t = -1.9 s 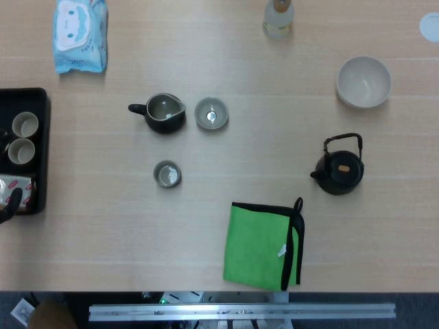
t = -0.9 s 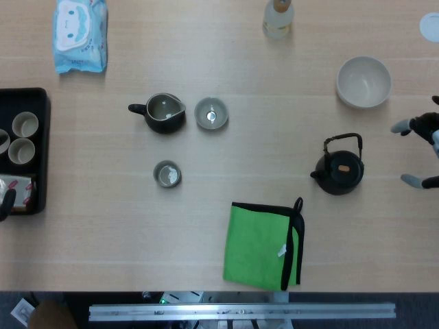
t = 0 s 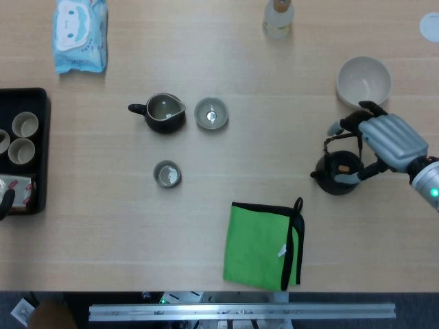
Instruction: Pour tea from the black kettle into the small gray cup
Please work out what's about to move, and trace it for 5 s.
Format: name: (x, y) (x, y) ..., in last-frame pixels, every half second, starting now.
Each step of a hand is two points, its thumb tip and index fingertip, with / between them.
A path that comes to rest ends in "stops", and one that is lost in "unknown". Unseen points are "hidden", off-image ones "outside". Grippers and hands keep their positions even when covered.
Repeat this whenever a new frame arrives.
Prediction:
black kettle: (339, 170) (339, 170) (339, 170) (340, 172) (338, 173) (337, 175) (337, 176) stops
left robot hand: (11, 191)/(0, 136) (16, 190)/(8, 135) (16, 190)/(8, 136) (17, 191)/(9, 137) (15, 192)/(7, 139) (13, 193)/(6, 140) (14, 195)/(7, 142) (12, 197)/(5, 144) (9, 199)/(3, 145) stops
right robot hand: (337, 178)/(330, 133) (333, 175)/(328, 129) (334, 180)/(328, 134) (345, 190)/(339, 144) (350, 199)/(340, 156) (350, 208)/(338, 167) (359, 221)/(345, 177) (358, 228)/(343, 186) (358, 237)/(342, 197) (358, 244)/(341, 202) (359, 246)/(342, 204)

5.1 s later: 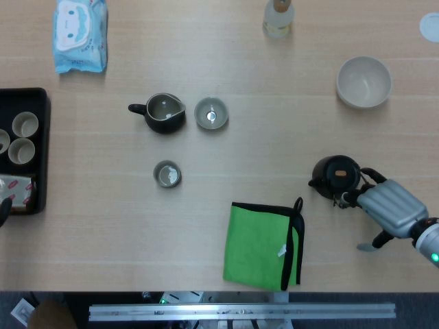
black kettle: (337, 179) (341, 185) (343, 188) (342, 187) (341, 190) (338, 180) (345, 175) (349, 173) (347, 166) (351, 162) (367, 151)
left robot hand: (8, 200)/(1, 147) (5, 200)/(0, 147) (3, 200)/(0, 147) (1, 200)/(0, 147) (1, 199)/(0, 146) (4, 199)/(0, 145) (9, 198)/(3, 145) (10, 198)/(3, 145) (10, 199)/(3, 145) (11, 197)/(5, 144) (17, 192)/(11, 139)
right robot hand: (359, 247)/(342, 205) (364, 239)/(355, 215) (363, 234)/(362, 219) (357, 223)/(364, 206) (351, 213)/(361, 197) (348, 198)/(367, 184) (337, 189)/(374, 177) (336, 180)/(375, 173) (340, 165)/(376, 167) (346, 161)/(379, 164) (357, 154)/(389, 159)

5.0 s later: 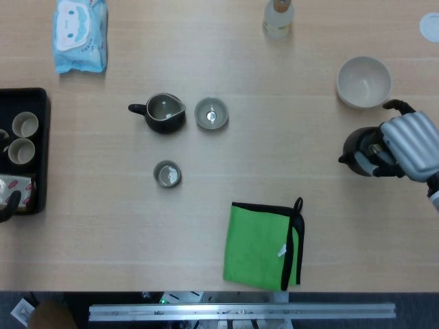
black kettle: (366, 151) (371, 151) (378, 148) (382, 145) (384, 145) (388, 145) (389, 145) stops
small gray cup: (167, 174) (167, 174) (167, 174) (167, 174) (167, 174) (167, 174) (168, 175) (168, 175) (167, 176) (169, 177) (176, 176)
left robot hand: (16, 193)/(10, 139) (26, 190)/(24, 137) (60, 189)/(69, 141) (110, 194)/(126, 162) (129, 192)/(147, 161) (141, 188)/(160, 157) (148, 189)/(168, 159) (155, 190)/(174, 160) (159, 191)/(176, 164) (162, 191)/(178, 164) (169, 189)/(185, 163)
right robot hand: (357, 154)/(388, 159) (362, 152)/(393, 158) (369, 148)/(400, 154) (375, 145)/(405, 150) (377, 144)/(408, 150) (381, 143)/(412, 149) (383, 143)/(414, 149) (386, 144)/(417, 149) stops

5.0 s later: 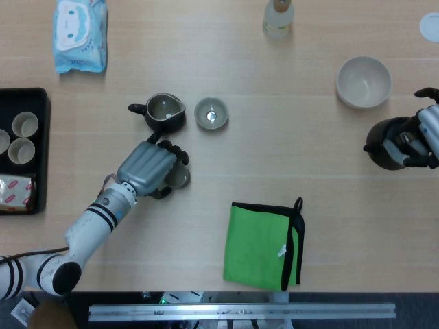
black kettle: (391, 143) (388, 143) (389, 141) (391, 141) (394, 141) (394, 141) (392, 141) (365, 146) (327, 150) (296, 148) (278, 146)
small gray cup: (176, 175) (198, 177) (218, 180) (224, 177) (228, 174) stops
left robot hand: (169, 189)/(186, 163) (190, 191)/(209, 164) (210, 193)/(229, 168) (217, 190)/(235, 164) (221, 187)/(238, 162) (223, 186)/(245, 153) (197, 175)/(220, 137) (140, 160)/(157, 117) (107, 158)/(120, 111) (96, 156)/(108, 108) (95, 155)/(105, 107)
right robot hand: (385, 142)/(418, 147) (383, 141)/(417, 147) (385, 139)/(419, 145) (388, 140)/(421, 145) (390, 139)/(423, 145) (391, 138)/(424, 144) (388, 139)/(421, 145) (357, 148)/(390, 151) (314, 156)/(344, 155) (281, 156)/(309, 154) (260, 155)/(286, 153)

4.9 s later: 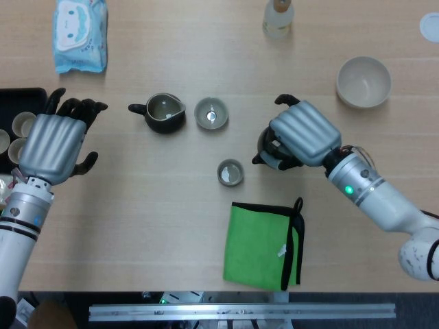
black kettle: (281, 145) (270, 147) (261, 145) (257, 146) (258, 144) (258, 145) (257, 149) (265, 149) (298, 142) (309, 143) (308, 148)
left robot hand: (94, 155)/(105, 106) (97, 156)/(107, 108) (100, 157)/(110, 108) (100, 157)/(110, 108) (102, 158)/(113, 109) (103, 159)/(114, 110) (103, 160)/(114, 112) (107, 161)/(120, 114) (111, 163)/(125, 117) (112, 166)/(126, 120) (112, 168)/(126, 122)
right robot hand: (263, 154)/(289, 152) (248, 158)/(274, 154) (239, 157)/(261, 154) (235, 160)/(255, 155) (237, 158)/(257, 154) (237, 159)/(257, 155) (236, 161)/(260, 157) (247, 158)/(272, 157) (280, 147)/(306, 146) (293, 146)/(317, 147) (293, 151)/(316, 152)

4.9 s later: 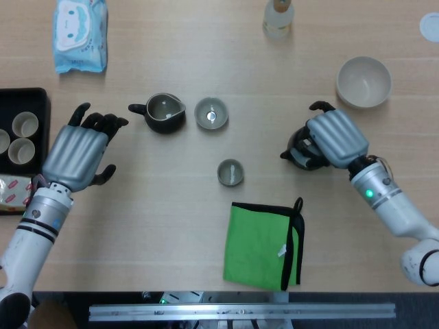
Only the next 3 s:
left robot hand: (112, 168)/(126, 122) (113, 169)/(127, 124) (112, 169)/(126, 124) (114, 168)/(128, 123) (115, 167)/(128, 123) (112, 166)/(126, 120) (98, 161)/(112, 110)
right robot hand: (293, 151)/(316, 151) (293, 154)/(316, 154) (293, 156)/(313, 156) (296, 160)/(302, 149) (298, 162)/(296, 139) (299, 164)/(283, 118) (314, 158)/(299, 106)

